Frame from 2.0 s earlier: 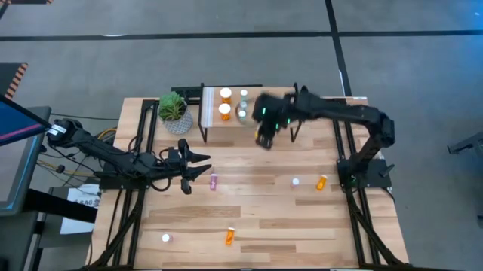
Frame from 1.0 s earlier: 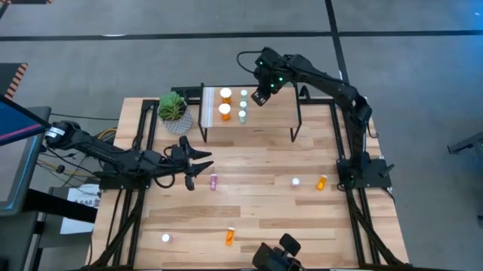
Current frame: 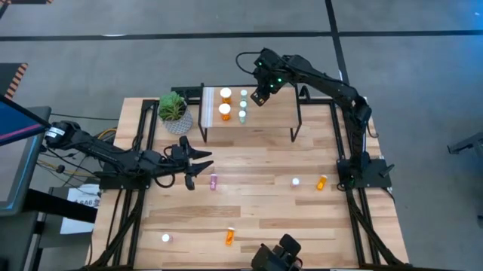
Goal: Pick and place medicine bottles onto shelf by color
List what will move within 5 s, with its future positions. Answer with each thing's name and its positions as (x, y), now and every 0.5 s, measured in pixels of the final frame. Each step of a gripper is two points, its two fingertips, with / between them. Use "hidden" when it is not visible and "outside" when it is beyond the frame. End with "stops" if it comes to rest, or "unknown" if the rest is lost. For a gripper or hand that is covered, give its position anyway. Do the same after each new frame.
robot's left gripper: (212, 154)/(214, 161) (212, 155)/(214, 162) (212, 181)/(211, 189) (202, 208)/(201, 216) (224, 217)/(223, 229) (233, 227)/(233, 241) (229, 220)/(230, 235) (229, 222)/(233, 236) (227, 225)/(231, 238) (228, 226)/(228, 231) (236, 214)/(237, 220)
robot's right gripper: (257, 97)/(264, 91) (267, 95)/(275, 88) (284, 123)/(290, 113) (284, 172)/(288, 161) (288, 169)/(293, 158) (284, 175)/(289, 164) (282, 176)/(286, 165) (281, 176)/(286, 165) (281, 175)/(286, 165) (281, 175)/(286, 164) (280, 180)/(284, 168)

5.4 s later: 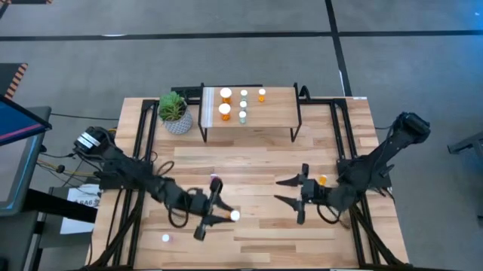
small orange pill bottle: (232, 216) (238, 206) (243, 196) (246, 190) (247, 190) (247, 190) (247, 189) (247, 189) (248, 183) (252, 153) (256, 123)
robot's left gripper: (237, 214)/(236, 220) (248, 189)/(247, 195) (249, 190)/(248, 195) (250, 189)/(249, 195) (250, 189)/(249, 195) (250, 189)/(249, 195) (250, 189)/(249, 194) (250, 189)/(249, 194) (251, 186)/(250, 195) (232, 165)/(235, 181) (208, 157)/(211, 172)
robot's right gripper: (275, 196)/(276, 183) (258, 199)/(256, 185) (251, 201)/(248, 183) (249, 195)/(247, 178) (249, 194)/(247, 179) (249, 192)/(247, 182) (248, 196)/(245, 182) (245, 195)/(243, 184) (245, 193)/(244, 185) (246, 176)/(245, 167) (251, 125)/(254, 119)

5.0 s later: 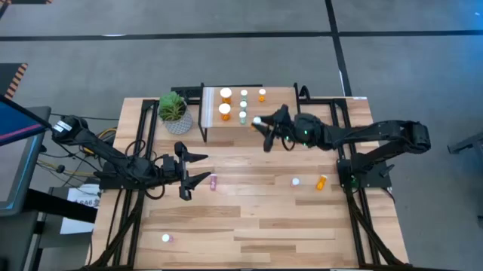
small orange pill bottle: (256, 123) (263, 106) stops
robot's right gripper: (251, 125)/(254, 119) (259, 105)/(264, 101) (256, 108)/(260, 104) (257, 105)/(262, 101) (258, 106)/(263, 102) (257, 107)/(263, 101) (257, 105)/(264, 99) (268, 110)/(274, 102) (287, 162)/(290, 153) (306, 195)/(314, 189) (322, 192)/(333, 189)

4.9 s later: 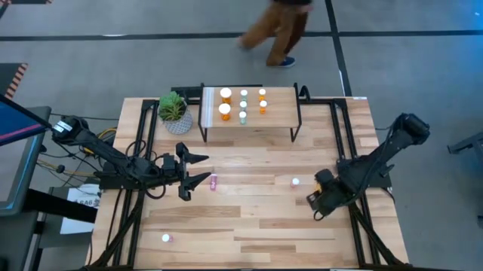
small orange pill bottle: (321, 182) (321, 182) (321, 182) hidden (313, 181) (303, 178) (287, 177) (275, 178) (270, 183) (266, 186) (266, 184)
robot's left gripper: (209, 158)/(211, 173) (209, 158)/(211, 173) (209, 158)/(211, 173) (209, 158)/(211, 173) (209, 158)/(211, 173) (211, 161)/(212, 176) (235, 164)/(235, 181) (258, 172)/(256, 188) (265, 174)/(261, 193) (263, 175)/(260, 194) (263, 173)/(261, 188)
robot's right gripper: (318, 199)/(329, 194) (319, 185)/(330, 185) (317, 181)/(328, 182) (320, 185)/(328, 184) (317, 189)/(322, 188) (303, 183)/(307, 180) (282, 184)/(284, 179) (273, 185)/(274, 179) (265, 189)/(266, 183) (262, 190)/(262, 183) (261, 188)/(262, 181)

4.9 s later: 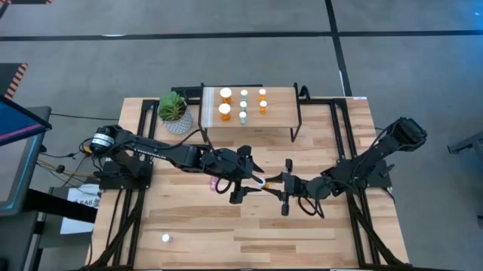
small orange pill bottle: (266, 184) (266, 184) (265, 184) (264, 182) (261, 166) (256, 132) (265, 121) (264, 116) stops
robot's left gripper: (263, 172)/(261, 189) (264, 174)/(263, 186) (264, 177)/(263, 184) (264, 177)/(263, 183) (263, 164)/(262, 170) (259, 128)/(260, 133) (268, 116)/(269, 121) (264, 111)/(265, 116) (264, 113)/(266, 117) (263, 113)/(265, 118) (260, 111)/(263, 119)
robot's right gripper: (261, 188)/(262, 181) (261, 188)/(262, 181) (261, 188)/(262, 181) (260, 188)/(262, 178) (268, 188)/(272, 174) (276, 183)/(281, 170) (283, 172)/(289, 158) stops

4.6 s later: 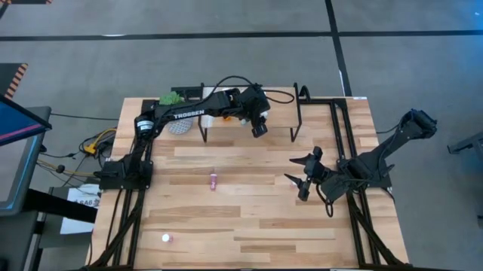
robot's left gripper: (262, 114)/(265, 120) (260, 110)/(264, 118) (253, 104)/(256, 114) (229, 137)/(230, 149) (185, 191)/(185, 203) (168, 225)/(167, 237) (169, 232)/(167, 246) (167, 233)/(166, 246) (167, 232)/(166, 246) (169, 233)/(168, 241) (180, 229)/(178, 235)

